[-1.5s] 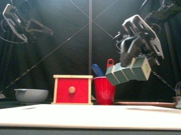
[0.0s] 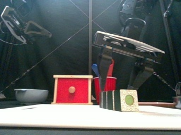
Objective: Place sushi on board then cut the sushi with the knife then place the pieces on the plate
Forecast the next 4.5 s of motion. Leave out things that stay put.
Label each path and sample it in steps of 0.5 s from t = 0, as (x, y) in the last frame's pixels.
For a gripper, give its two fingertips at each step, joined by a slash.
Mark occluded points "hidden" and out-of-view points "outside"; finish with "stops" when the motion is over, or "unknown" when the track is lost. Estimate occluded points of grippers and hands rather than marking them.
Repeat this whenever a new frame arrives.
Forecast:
robot's left gripper: (45, 35)/(45, 35) (45, 35)/(45, 35) (45, 35)/(45, 35) (46, 37)/(46, 36) (46, 37)/(46, 37) (46, 39)/(46, 39) (45, 40)/(45, 40) (45, 41)/(45, 41) stops
robot's right gripper: (101, 81)/(124, 88) (96, 54)/(115, 64) (103, 33)/(112, 43) (109, 42)/(112, 48) (106, 55)/(106, 58) (104, 60)/(104, 62) (104, 65)/(103, 67) (107, 66)/(105, 68) (109, 71)/(107, 71) (106, 70)/(105, 71)

